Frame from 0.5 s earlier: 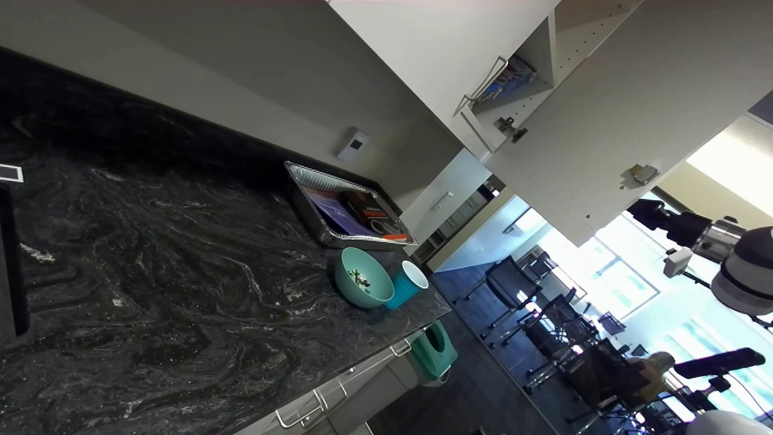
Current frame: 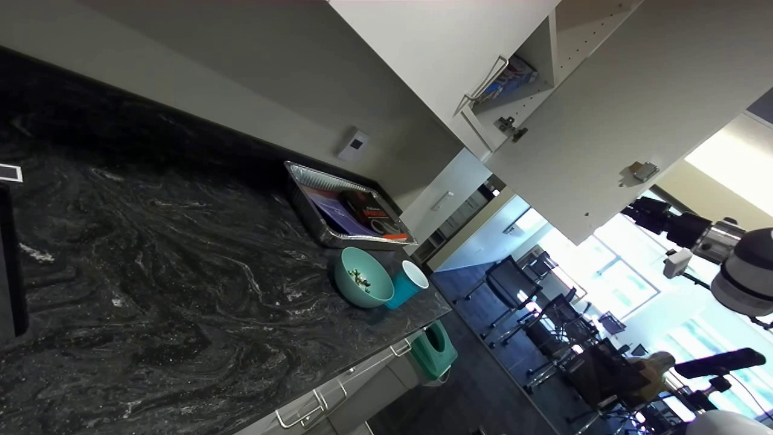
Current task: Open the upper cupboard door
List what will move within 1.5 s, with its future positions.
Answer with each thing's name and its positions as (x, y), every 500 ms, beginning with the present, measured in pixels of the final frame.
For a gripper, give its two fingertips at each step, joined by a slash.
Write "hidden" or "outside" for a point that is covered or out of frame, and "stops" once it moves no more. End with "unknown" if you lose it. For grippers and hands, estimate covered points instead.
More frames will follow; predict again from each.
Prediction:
gripper: (621, 207)/(620, 198) (621, 210)/(622, 195) (619, 218)/(620, 199) (642, 215)/(643, 194)

